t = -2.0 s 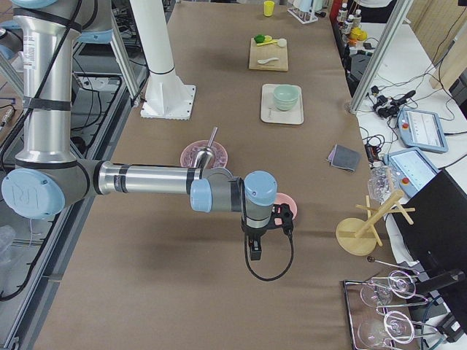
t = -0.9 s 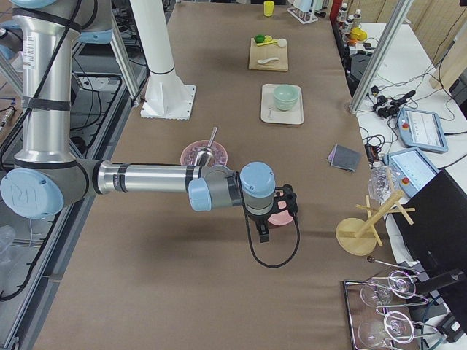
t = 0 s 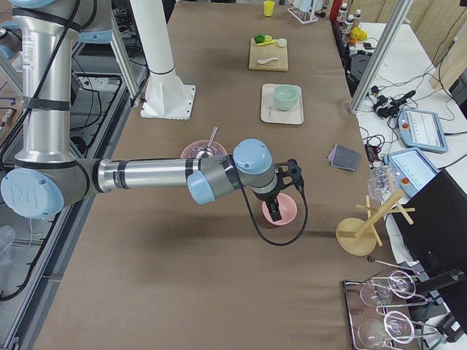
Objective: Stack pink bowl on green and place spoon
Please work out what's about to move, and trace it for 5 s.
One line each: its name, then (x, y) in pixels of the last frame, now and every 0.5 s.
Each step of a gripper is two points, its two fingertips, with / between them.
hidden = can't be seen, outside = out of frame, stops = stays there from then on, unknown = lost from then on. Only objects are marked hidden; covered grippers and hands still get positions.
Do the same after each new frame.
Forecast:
small pink bowl: (279, 209) (279, 209) (279, 209) (279, 209) (279, 209) (281, 202) (288, 159) (296, 116) (296, 98) (293, 94) (289, 91)
robot's right gripper: (270, 191)/(277, 215) (278, 205)/(283, 228) (282, 213)/(287, 233) (281, 216)/(283, 229) (278, 223)/(279, 230) (282, 219)/(282, 220) (302, 172)/(302, 173) (302, 126)/(302, 127) (293, 96)/(293, 97) (287, 93)/(287, 93) (287, 96)/(287, 97)

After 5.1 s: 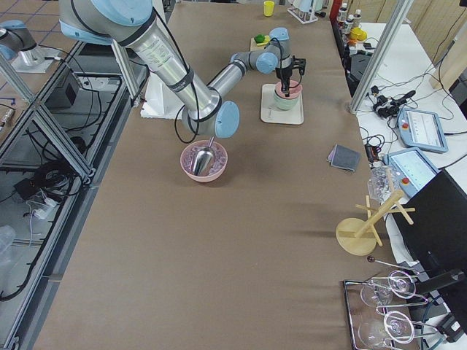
robot's left gripper: outside outside outside outside (278, 7)/(278, 13) (276, 32)/(280, 38) (273, 48)/(278, 55) (271, 53)/(275, 60) (272, 60)/(274, 63) (273, 62)/(274, 62) (280, 63)/(281, 64)
robot's right gripper: (287, 97)/(287, 97) (285, 98)/(285, 99) (285, 99)/(284, 101) (291, 96)/(290, 107) (299, 112)/(302, 125) (304, 138)/(310, 154) (293, 185)/(302, 204) (278, 215)/(282, 239) (271, 227)/(273, 252) (271, 227)/(273, 252) (265, 234)/(267, 259)

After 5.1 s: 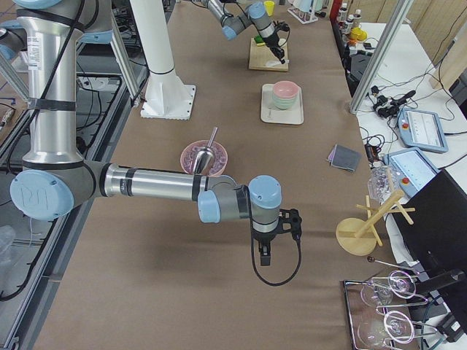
white spoon: (276, 63) (283, 73) (290, 82) (286, 86) (287, 87) stops
robot's left gripper: (283, 64)/(283, 64) (298, 70)/(299, 70) (296, 81)/(297, 81) (292, 85)/(292, 85) (287, 83)/(294, 85) (276, 73)/(282, 80) (271, 47)/(270, 57) (277, 21)/(272, 32) outside/(267, 6) outside/(254, 0) outside

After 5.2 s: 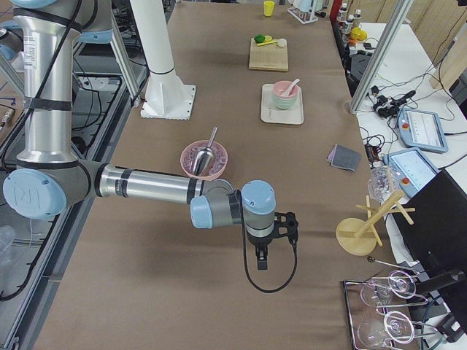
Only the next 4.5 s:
robot's right gripper: (261, 239)/(263, 265) (258, 237)/(260, 263) (249, 232)/(252, 258) (242, 237)/(243, 264) stops

